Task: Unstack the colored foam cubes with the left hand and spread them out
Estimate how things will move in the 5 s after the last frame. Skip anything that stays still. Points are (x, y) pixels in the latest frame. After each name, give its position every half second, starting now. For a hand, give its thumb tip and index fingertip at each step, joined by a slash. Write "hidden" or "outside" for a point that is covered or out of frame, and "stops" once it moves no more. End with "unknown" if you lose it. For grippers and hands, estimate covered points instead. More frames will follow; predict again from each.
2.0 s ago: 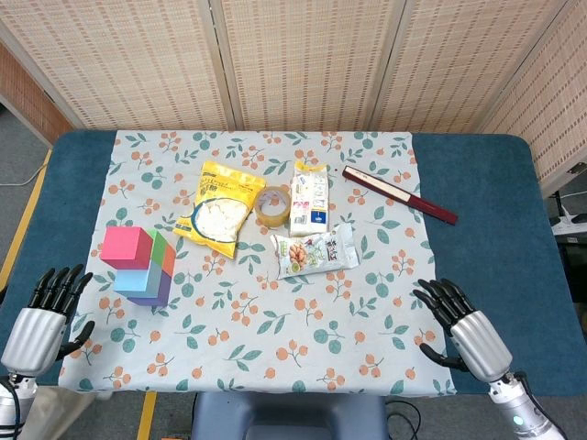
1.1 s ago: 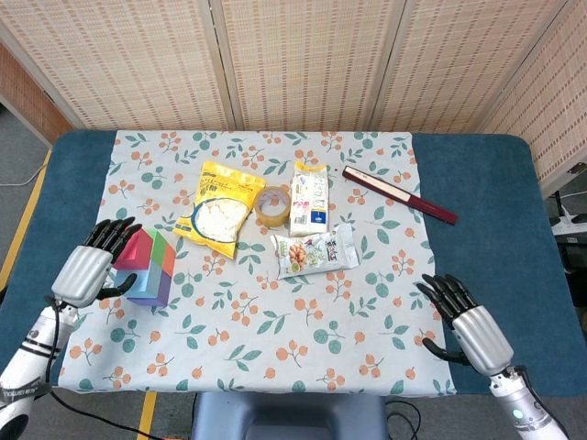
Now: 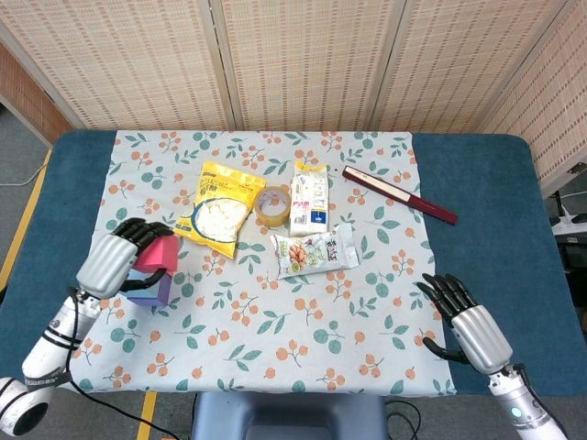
pink foam cube: (155, 254) (242, 291) (262, 302) (267, 300) stops
light blue foam cube: (138, 278) (138, 278) (138, 278) (138, 278) (138, 278) (138, 278) (144, 279) (188, 287) (207, 288) (207, 287) (213, 299)
purple foam cube: (150, 288) (150, 288) (150, 288) (150, 288) (150, 288) (150, 288) (152, 288) (169, 288) (176, 289) stops
left robot hand: (164, 270)/(172, 232) (246, 306)/(263, 274) (262, 319)/(285, 279) (238, 314)/(261, 269) (183, 311)/(200, 263) (144, 309)/(153, 259) (124, 316)/(131, 266) (193, 322)/(212, 275) (214, 313)/(234, 268) (201, 308)/(219, 263) (214, 316)/(229, 279)

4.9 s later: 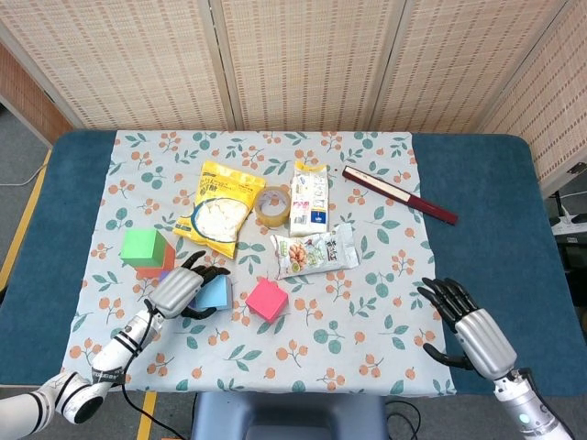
light blue foam cube: (214, 292) (211, 326) (210, 334) stops
green foam cube: (143, 247) (143, 247) (143, 247) (143, 247) (143, 247) (145, 248) (147, 250) (185, 245) (230, 265) (234, 269) (235, 272)
left robot hand: (215, 309)/(229, 272) (211, 343)/(230, 305) (199, 356)/(223, 312) (168, 333)/(184, 282) (126, 282)/(128, 229) (146, 271)/(151, 222) (162, 263)/(166, 237) (200, 255)/(202, 237) (244, 279)/(249, 262) (249, 282)/(254, 265) (248, 288)/(266, 245)

